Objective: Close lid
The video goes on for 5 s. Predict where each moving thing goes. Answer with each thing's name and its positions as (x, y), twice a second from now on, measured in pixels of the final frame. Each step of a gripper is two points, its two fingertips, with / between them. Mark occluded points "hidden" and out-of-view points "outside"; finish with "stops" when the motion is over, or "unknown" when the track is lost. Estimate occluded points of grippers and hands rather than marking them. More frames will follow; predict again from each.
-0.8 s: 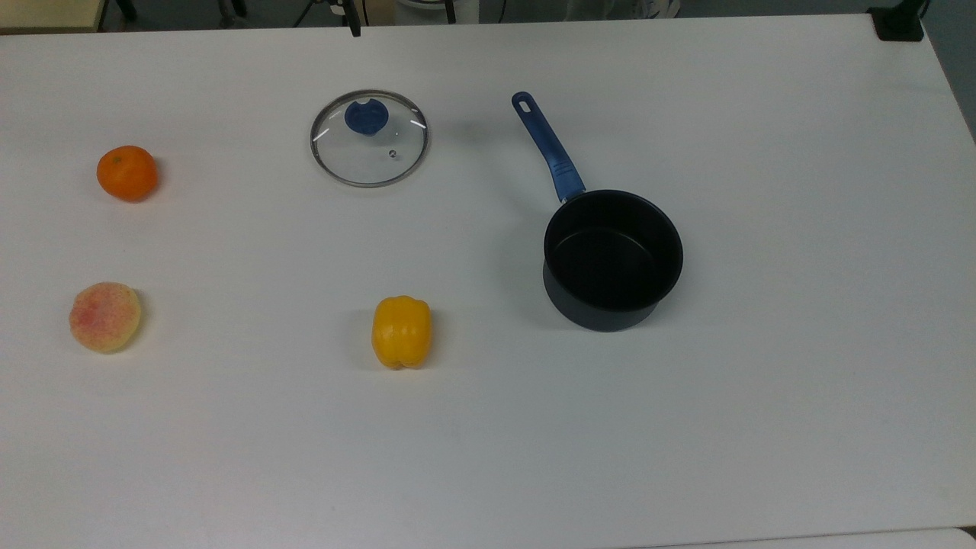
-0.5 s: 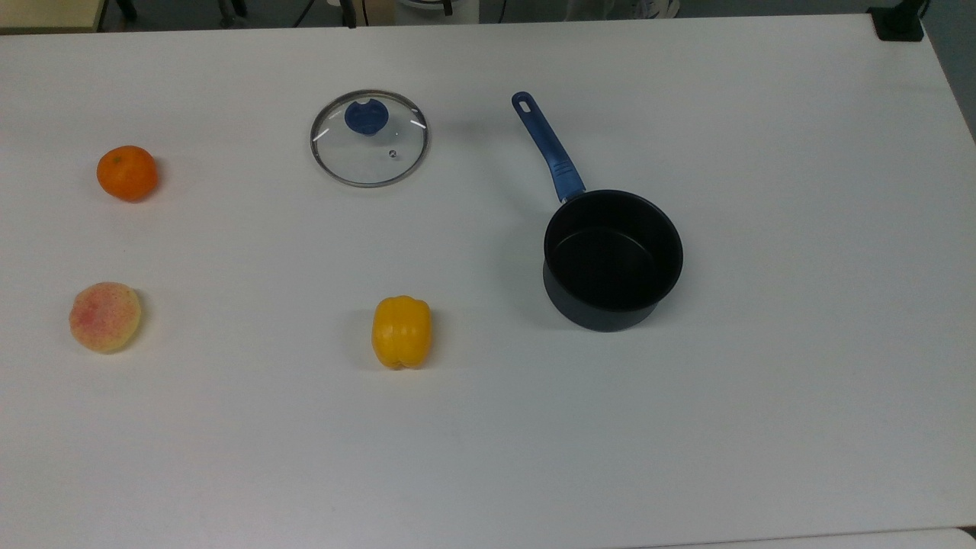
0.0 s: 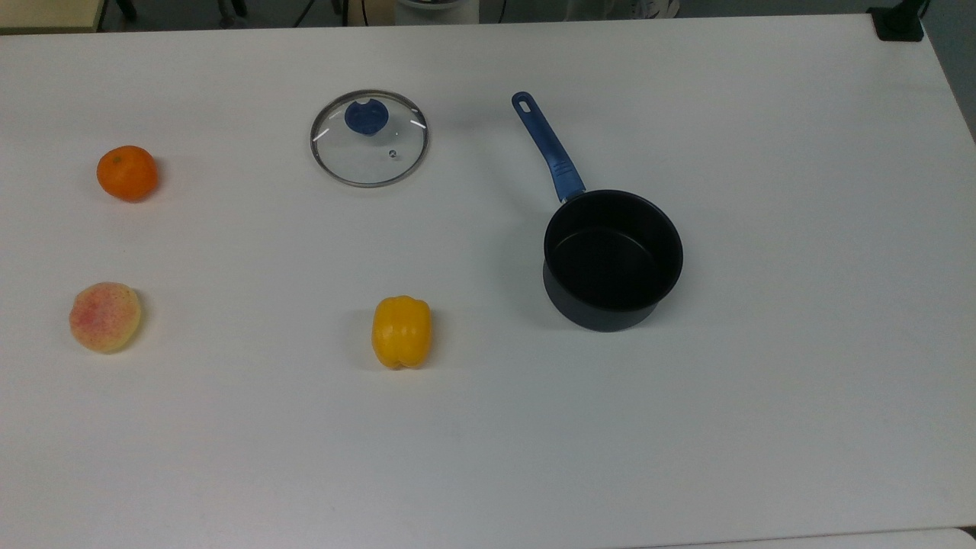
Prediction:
glass lid with blue knob: (369, 137) (369, 137) (369, 137) (369, 137) (369, 137) (370, 137) (368, 135) (365, 124) (397, 110) (513, 159) (582, 200)
gripper: (344, 10)/(431, 1) (343, 24)/(421, 16) (341, 41)/(411, 35) (337, 80)/(403, 76) (336, 113)/(399, 111) (338, 123)/(400, 120) (349, 128)/(391, 126) (338, 113)/(382, 112) (365, 89)/(415, 84) (492, 148)/(541, 136) (565, 194)/(610, 178)

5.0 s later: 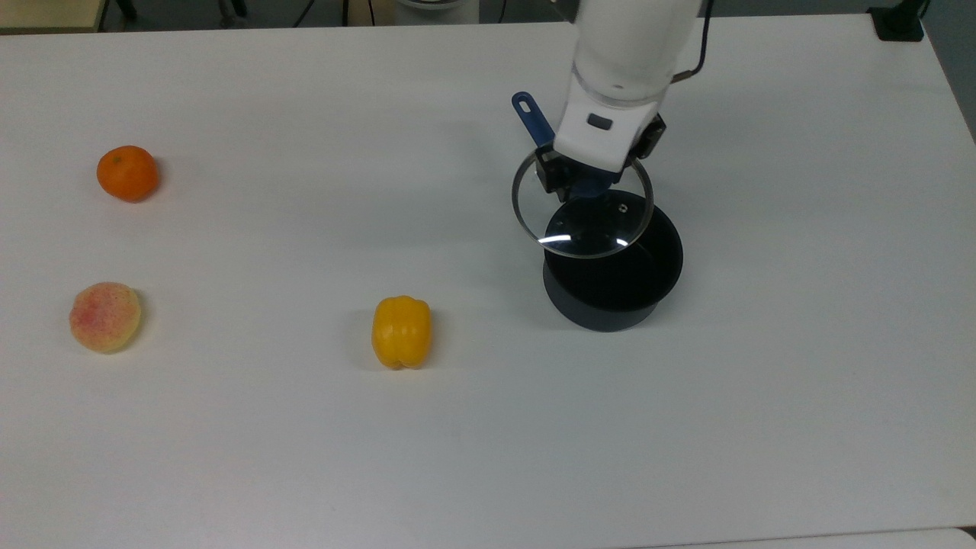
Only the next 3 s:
glass lid with blue knob: (583, 200) (597, 227) (610, 242) stops
gripper: (565, 194)/(611, 178) (585, 227)/(630, 211) (594, 240)/(638, 223) (603, 242)/(646, 224) (595, 244)/(649, 223) (588, 220)/(654, 195) (469, 56)/(550, 46)

